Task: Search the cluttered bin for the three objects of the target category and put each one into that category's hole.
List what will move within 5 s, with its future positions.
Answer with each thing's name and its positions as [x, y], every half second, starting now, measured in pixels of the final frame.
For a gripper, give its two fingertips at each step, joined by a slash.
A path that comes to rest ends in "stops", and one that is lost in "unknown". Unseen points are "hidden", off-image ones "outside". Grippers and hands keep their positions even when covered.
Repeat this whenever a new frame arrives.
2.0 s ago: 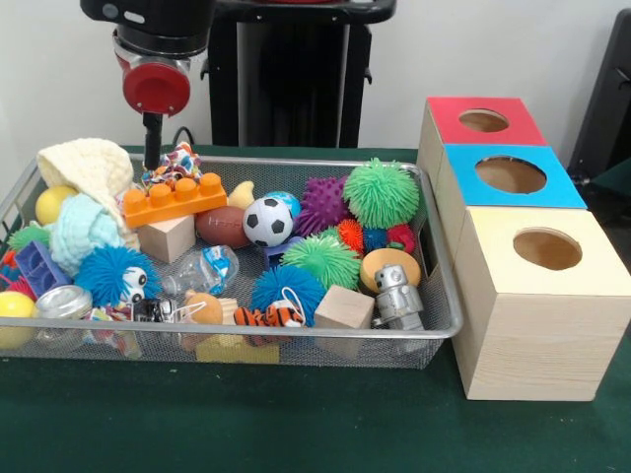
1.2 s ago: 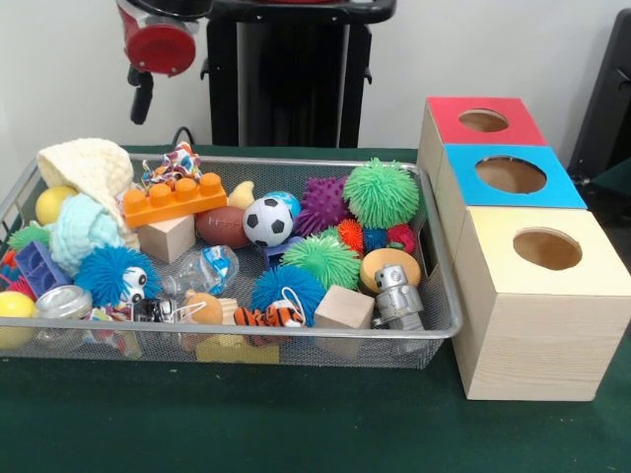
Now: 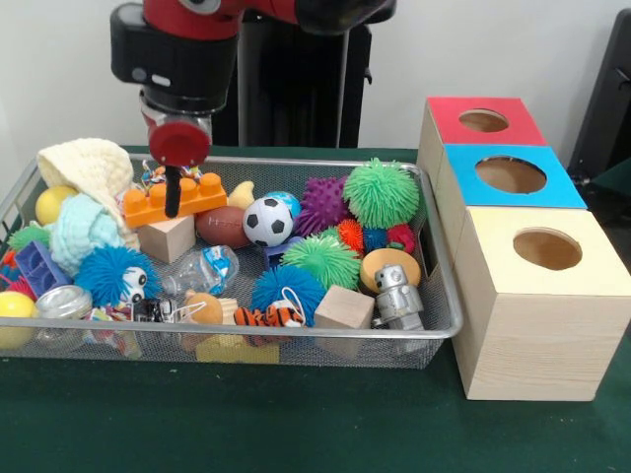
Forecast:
crushed clear plastic bottle with blue label: [203, 272] [203, 272] [203, 272] [203, 272] [203, 272] [203, 272] [203, 272] [203, 272] [215, 277] [224, 279] [224, 279]
gripper: [176, 188]/[177, 211] [193, 218]/[194, 239] [200, 232]/[201, 254] [189, 239]/[189, 261] [169, 238]/[168, 261] [163, 236]/[162, 260] [163, 239]/[163, 263] [172, 253]/[171, 275] [195, 270]/[196, 292] [204, 274]/[205, 296] [202, 275]/[204, 296]

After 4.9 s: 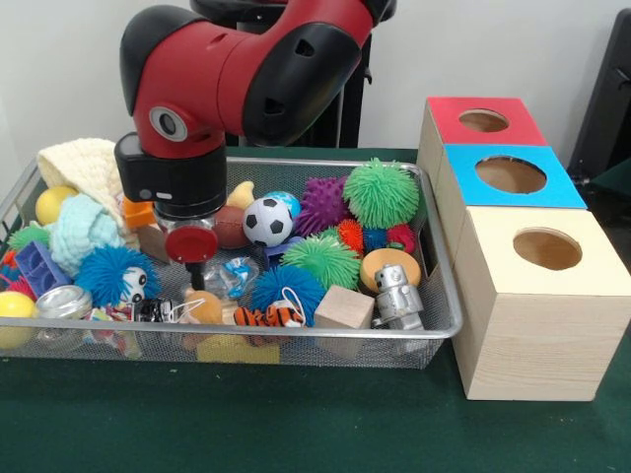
crushed clear plastic bottle with blue label: [224, 279] [223, 278] [223, 278] [223, 278] [223, 279] [226, 280] [226, 280] [223, 274] [219, 267] [220, 263] [259, 213]
small black and white soccer ball: [268, 222] [268, 222] [268, 222] [268, 222] [268, 222] [268, 222] [268, 222] [268, 222] [268, 222] [268, 222] [297, 217]
gripper: [203, 274]/[204, 296] [200, 276]/[204, 298] [200, 276]/[203, 299] [199, 278]/[203, 300] [199, 279]/[203, 302] [201, 284]/[206, 307] [200, 284]/[205, 307] [200, 284]/[205, 307] [201, 289]/[204, 300] [204, 289]/[206, 297] [245, 238]/[249, 246]

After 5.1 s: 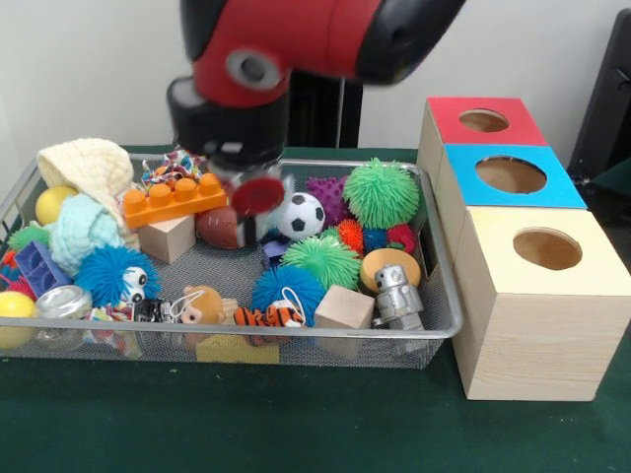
crushed clear plastic bottle with blue label: [263, 208] [289, 102] [285, 63] [322, 72] [369, 88] [424, 104] [473, 113] [484, 103] [485, 118] [476, 133] [473, 132]
small black and white soccer ball: [300, 217] [279, 221] [265, 223] stops
gripper: [247, 235]/[250, 243] [273, 120]/[279, 128] [258, 78]/[263, 85] [295, 87]/[300, 94] [337, 98]/[338, 105] [385, 113]/[383, 119] [445, 116]/[442, 121] [454, 104]/[449, 108] [453, 119]/[449, 124] [444, 139]/[441, 142] [441, 139]/[438, 142]

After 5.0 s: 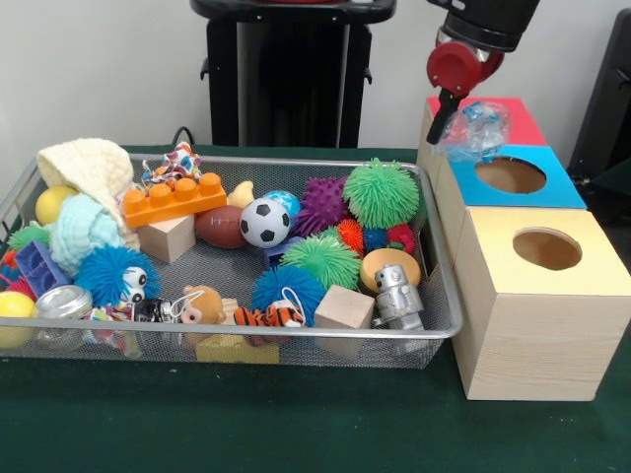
crushed clear plastic bottle with blue label: [473, 132] [474, 134] [477, 140] [485, 146] [497, 151] [502, 150] [500, 141] [500, 139] [508, 140] [509, 148] [496, 150]
gripper: [441, 139]/[438, 142] [439, 135]/[435, 138] [444, 140]/[440, 142] [452, 144]/[447, 146] [465, 150]/[460, 151] [472, 148]/[467, 149] [468, 136]/[463, 136] [470, 130]/[465, 131] [478, 131]/[473, 132] [479, 138]/[474, 138] [466, 139]/[461, 140]

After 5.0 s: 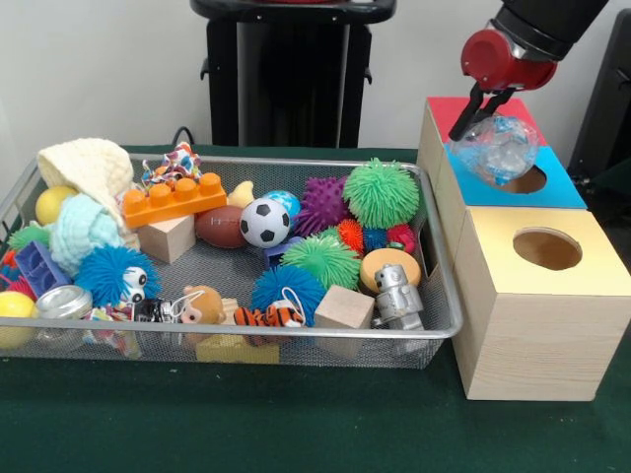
crushed clear plastic bottle with blue label: [496, 150] [494, 151] [494, 151] [484, 148] [480, 147] [479, 147] [481, 147] [494, 151] [517, 161] stops
gripper: [466, 139]/[461, 139] [464, 139]/[459, 140] [464, 139]/[459, 140] [454, 133]/[449, 133] [449, 135]/[445, 135] [450, 135]/[446, 135] [451, 135]/[447, 135] [460, 137]/[456, 138] [488, 150]/[484, 151] [490, 151]/[486, 152] [488, 155]/[484, 156]

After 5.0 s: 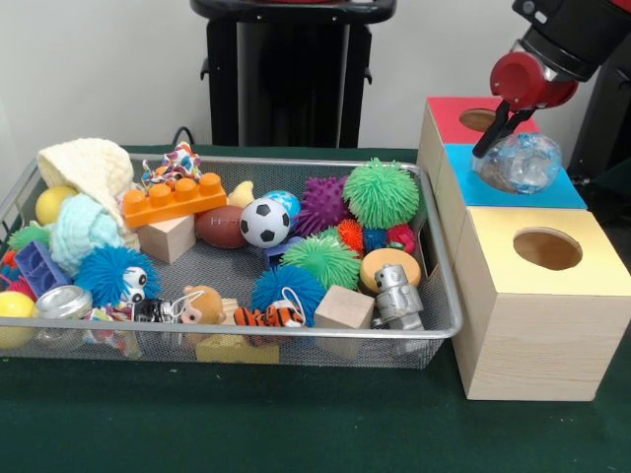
crushed clear plastic bottle with blue label: [517, 164] [516, 164] [516, 165] [517, 165] [518, 164] [520, 163] [523, 163] [535, 146] [548, 136] [552, 132] [555, 130]
gripper: [487, 156]/[483, 157] [486, 160]/[481, 160] [487, 159]/[482, 160] [487, 159]/[483, 159] [489, 156]/[484, 157] [490, 155]/[486, 156] [496, 149]/[491, 150] [507, 132]/[502, 133] [517, 124]/[512, 125] [520, 122]/[515, 123] [523, 119]/[518, 120]

